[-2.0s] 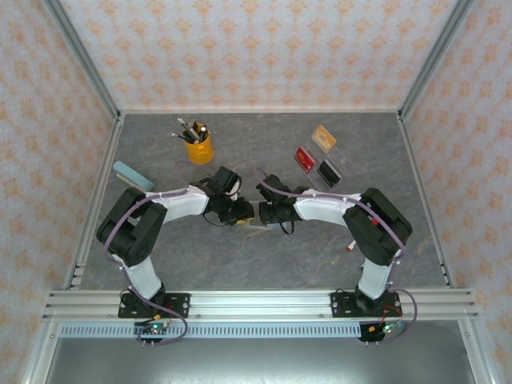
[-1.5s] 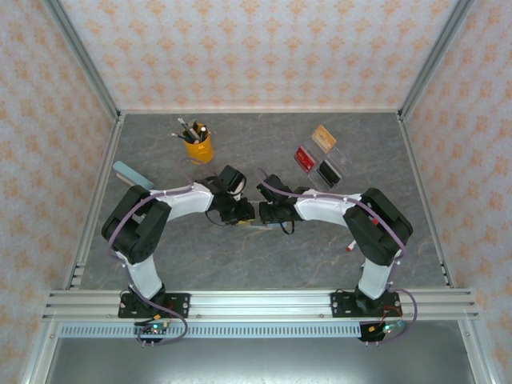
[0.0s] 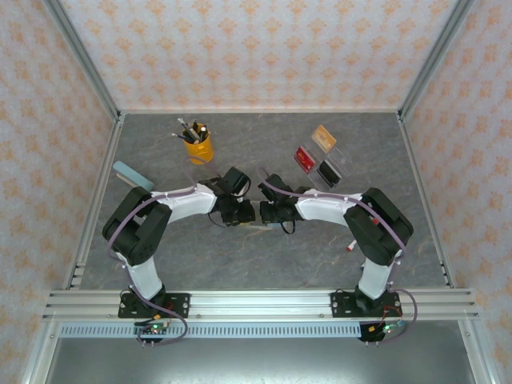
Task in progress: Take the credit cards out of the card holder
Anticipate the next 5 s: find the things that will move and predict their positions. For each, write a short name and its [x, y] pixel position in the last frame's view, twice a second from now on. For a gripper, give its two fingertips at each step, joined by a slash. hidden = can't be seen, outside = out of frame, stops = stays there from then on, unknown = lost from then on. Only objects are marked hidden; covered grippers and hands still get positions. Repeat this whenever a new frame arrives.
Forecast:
robot's left gripper: [248, 222]/[253, 221] [250, 222]/[254, 221] [251, 221]/[256, 220] [254, 222]/[255, 222] [247, 217]/[247, 217] [248, 218]/[257, 215] [258, 216]/[272, 211] [243, 205]/[256, 199] [244, 211]/[250, 206] [247, 214]/[252, 211] [251, 214]/[255, 211]
robot's right gripper: [266, 216]/[270, 216] [266, 216]/[270, 216] [266, 217]/[270, 216] [265, 216]/[270, 216] [265, 209]/[278, 209] [273, 205]/[289, 205] [277, 203]/[293, 204] [273, 213]/[282, 214] [265, 213]/[271, 214] stops

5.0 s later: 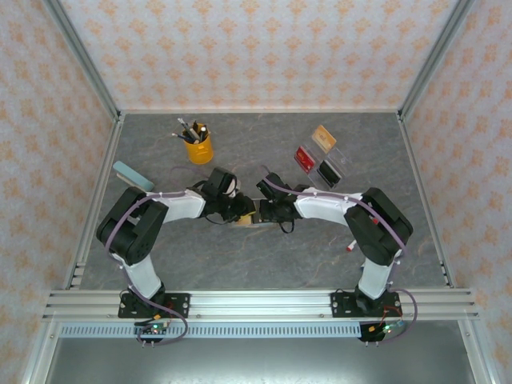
black credit card: [259, 211] [259, 211] [259, 211] [258, 211] [251, 211] [235, 208] [241, 198] [246, 188] [249, 185] [287, 167] [322, 172]
robot's left gripper: [251, 214]/[255, 211] [252, 214]/[256, 212] [252, 213]/[254, 212] [252, 213]/[253, 213] [244, 214]/[244, 214] [231, 210]/[231, 210] [238, 198]/[238, 198] [242, 187]/[243, 187] [240, 189]/[240, 189] [197, 201]/[218, 193] [177, 202]/[205, 194]
robot's right gripper: [266, 215]/[270, 215] [266, 215]/[270, 215] [266, 215]/[269, 215] [267, 215]/[270, 215] [266, 214]/[269, 215] [255, 202]/[269, 204] [254, 186]/[267, 195] [250, 177]/[255, 185] [252, 180]/[252, 181] [286, 162]/[286, 162] [323, 157]/[323, 157]

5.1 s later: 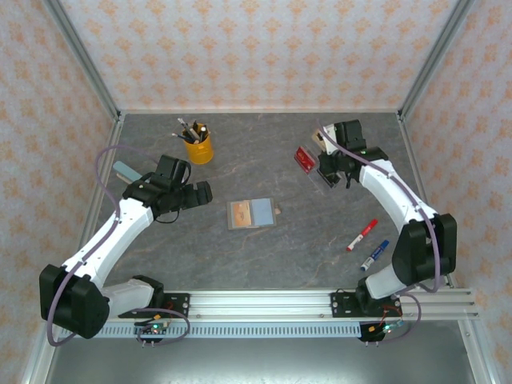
robot's left gripper: [177, 202]/[205, 194] [182, 203]/[210, 196] [183, 204]/[211, 197] [184, 204]/[212, 197] [185, 205]/[212, 198] [197, 207]/[222, 198] [214, 213]/[235, 205] [226, 215]/[236, 211] [232, 215]/[236, 213] stops
robot's right gripper: [327, 159]/[327, 159] [332, 164]/[332, 164] [329, 166]/[329, 166] [327, 168]/[330, 166] [326, 162]/[334, 159] [294, 168]/[307, 168] [254, 206]/[265, 209] [248, 210]/[255, 213] [246, 211]/[252, 213] stops

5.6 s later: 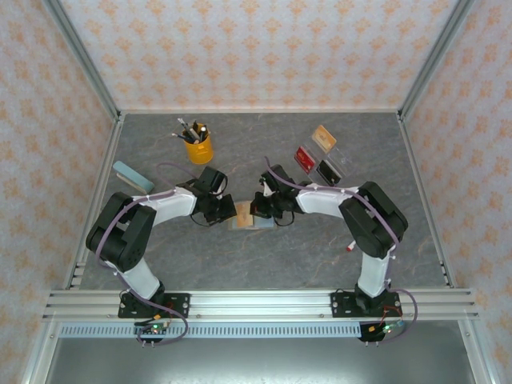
orange credit card: [244, 214] [252, 215] [259, 205] [255, 193] [253, 176] [265, 162] [279, 149] [294, 136] [317, 139] [323, 141] [323, 141]
robot's left gripper: [232, 216]/[234, 215] [232, 216]/[234, 215] [216, 205]/[232, 197] [226, 205]/[242, 193] [242, 181]/[247, 174] [250, 171]/[250, 171] [251, 171]/[251, 171] [211, 192]/[228, 180] [190, 202]/[214, 189] stops
robot's right gripper: [252, 213]/[252, 213] [257, 213]/[258, 213] [266, 200]/[267, 200] [261, 195]/[261, 195] [263, 174]/[263, 174] [263, 168]/[263, 168] [259, 170]/[259, 170] [288, 144]/[288, 144] [318, 127]/[318, 127] [328, 133]/[328, 133] [327, 137]/[328, 137]

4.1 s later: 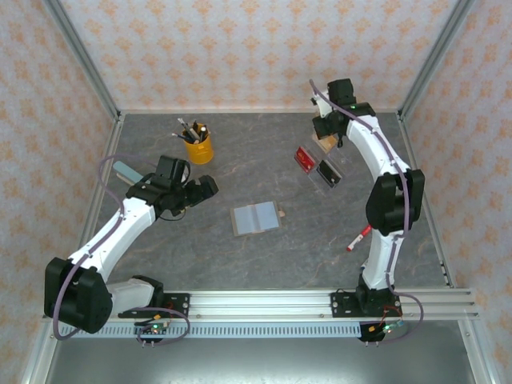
robot's left gripper: [189, 203]/[213, 190] [189, 204]/[213, 191] [191, 204]/[215, 190] [192, 205]/[216, 192] [192, 207]/[215, 194] [190, 212]/[214, 199] [179, 213]/[203, 198] [178, 213]/[203, 198] [179, 214]/[203, 199] [164, 199]/[190, 184] [132, 199]/[162, 186]
robot's right gripper: [322, 126]/[322, 126] [328, 134]/[328, 134] [327, 137]/[329, 135] [326, 135]/[329, 133] [312, 145]/[323, 143] [263, 197]/[278, 194] [236, 222]/[255, 214] [239, 223]/[254, 217] [244, 220]/[253, 217] [245, 184]/[268, 181] [333, 162]/[364, 169]

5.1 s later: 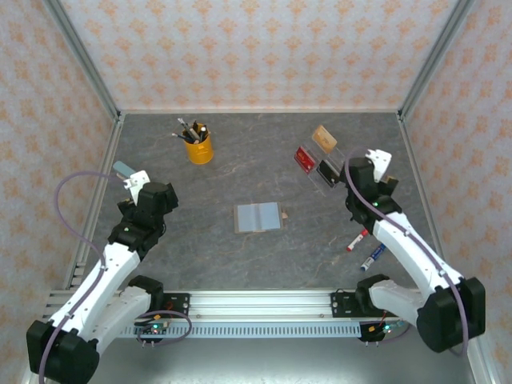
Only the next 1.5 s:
robot's left gripper: [131, 200]/[162, 188] [141, 191]/[171, 187] [141, 188]/[170, 182] [149, 186]/[177, 182]
robot's right gripper: [355, 166]/[385, 177] [366, 179]/[393, 192] [347, 175]/[375, 182] [345, 174]/[372, 180]

